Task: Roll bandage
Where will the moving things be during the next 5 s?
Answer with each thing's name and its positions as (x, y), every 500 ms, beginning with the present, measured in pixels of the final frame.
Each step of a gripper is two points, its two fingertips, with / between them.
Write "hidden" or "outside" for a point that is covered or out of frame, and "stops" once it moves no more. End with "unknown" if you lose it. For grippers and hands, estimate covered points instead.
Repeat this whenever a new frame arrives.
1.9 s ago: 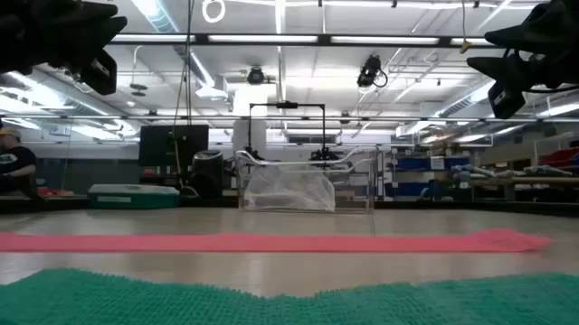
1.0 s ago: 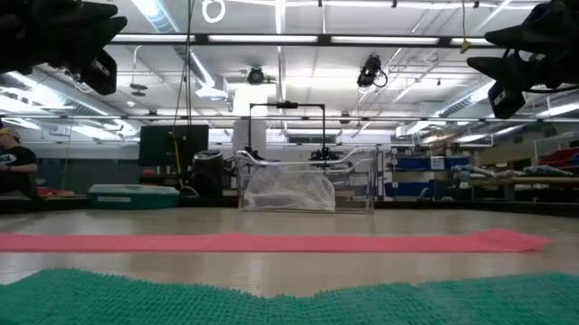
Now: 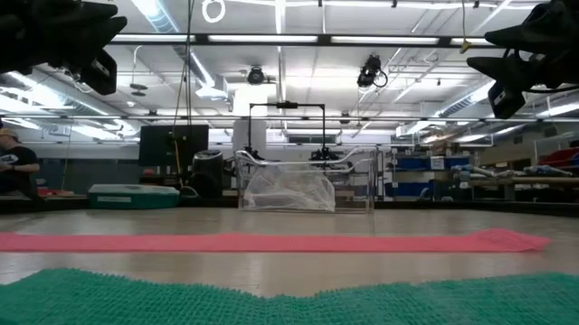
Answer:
robot's left gripper: (125, 23)/(117, 13) (125, 23)/(117, 13) (125, 23)/(117, 13) (125, 23)/(117, 13) (125, 23)/(117, 13) (125, 23)/(117, 13) (125, 23)/(117, 13) (128, 25)/(120, 15) (143, 24)/(138, 15) (153, 14)/(144, 6) (59, 14)/outside
robot's right gripper: (485, 42)/(469, 63) (485, 42)/(469, 63) (485, 42)/(469, 63) (485, 42)/(469, 63) (485, 42)/(469, 63) (480, 43)/(466, 63) (475, 38)/(461, 59) (445, 11)/(433, 31) outside/(387, 8) outside outside

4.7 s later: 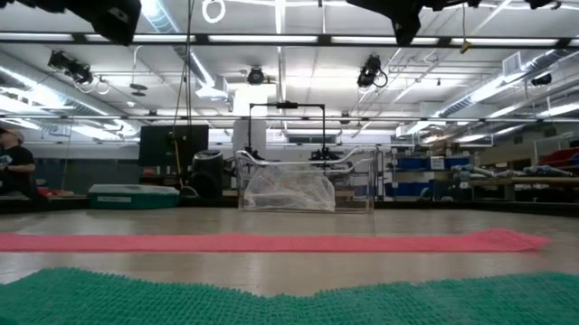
pink bandage roll: (262, 242) (262, 242) (262, 242) (262, 242) (262, 242) (262, 242) (263, 239) (264, 236) (232, 230) (228, 230) (224, 229)
robot's left gripper: outside outside outside outside (17, 76)/outside (28, 44)/(9, 31) (29, 44)/(9, 31) (28, 44)/(8, 32) (27, 45)/(7, 32) (18, 68)/outside outside
robot's right gripper: outside outside (223, 63)/(226, 81) (250, 136)/(249, 145) (270, 147)/(265, 151) (295, 210)/(284, 208) (348, 254)/(332, 242) (403, 241)/(384, 233) (401, 178)/(386, 177) (263, 79)/(262, 92) (204, 73)/(209, 85)

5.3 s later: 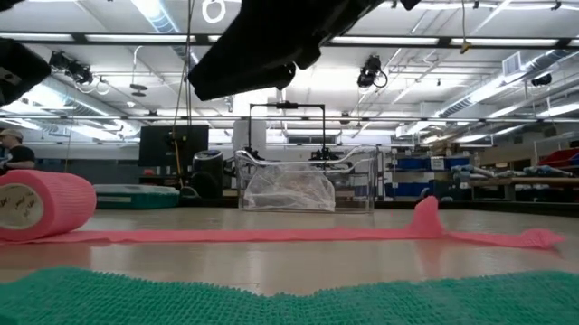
robot's left gripper: outside outside (0, 185)/outside (3, 188)/outside (27, 197)/(8, 199) (56, 191)/(41, 193) (69, 178)/(54, 179) (90, 168)/(77, 170) (99, 116)/(86, 116) outside outside
robot's right gripper: (191, 85)/(197, 95) (299, 176)/(294, 178) (377, 214)/(366, 210) (399, 242)/(387, 235) (398, 243)/(386, 236) (399, 244)/(386, 237) (399, 244)/(386, 238) (383, 239)/(373, 233) (356, 195)/(349, 190) (246, 121)/(248, 126) (198, 51)/(205, 65)

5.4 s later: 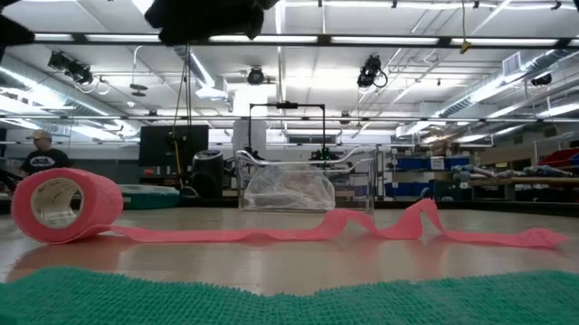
pink bandage roll: (224, 227) (224, 227) (224, 227) (224, 227) (234, 227) (243, 226) (245, 224) (257, 201) (308, 165) (372, 125) (373, 83)
robot's left gripper: (27, 33)/(22, 30) (14, 56)/(8, 52) (18, 58)/(13, 55) (13, 55)/(7, 52) (8, 60)/(2, 56) (6, 63)/outside (4, 64)/outside (16, 33)/(10, 29) outside outside outside
robot's right gripper: (150, 28)/(161, 43) (68, 97)/(87, 92) (42, 116)/(79, 106) (39, 181)/(70, 145) (63, 193)/(84, 156) (92, 191)/(106, 164) (97, 180)/(103, 171) (128, 127)/(129, 127) (215, 39)/(215, 39) outside outside

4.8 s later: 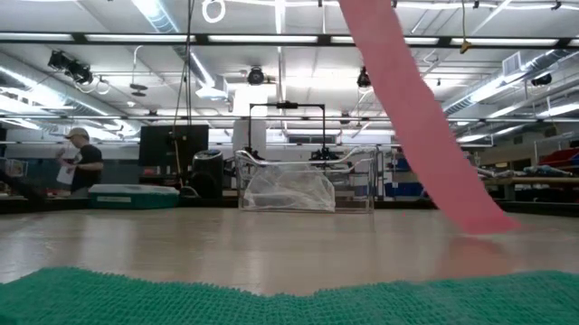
pink bandage roll: (407, 99) (321, 59) (383, 42) (393, 74) (379, 93) (336, 89) (314, 79) (311, 73) (293, 74) stops
robot's left gripper: outside outside outside outside outside (288, 9)/outside (302, 31)/(307, 14) (310, 27)/(314, 14) (311, 33)/(311, 33) stops

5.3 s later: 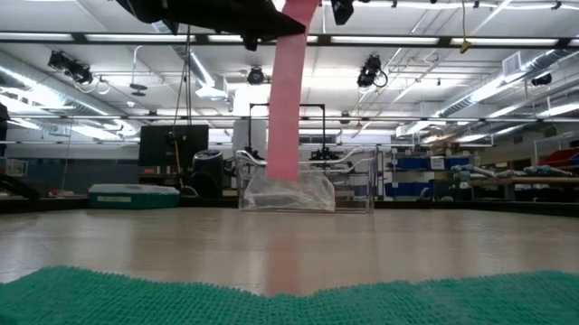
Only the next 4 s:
pink bandage roll: (289, 70) (285, 72) (282, 73) (291, 61) (293, 53) (288, 51) (287, 51) (289, 50) (281, 52)
robot's left gripper: (304, 32)/(304, 31) (303, 16)/(303, 15) (298, 29)/(302, 25) (302, 10)/(307, 2) outside outside outside outside outside
robot's right gripper: outside (304, 11)/(304, 11) (306, 21)/(306, 21) (304, 8)/(304, 8) outside outside outside outside (304, 5)/(304, 5)

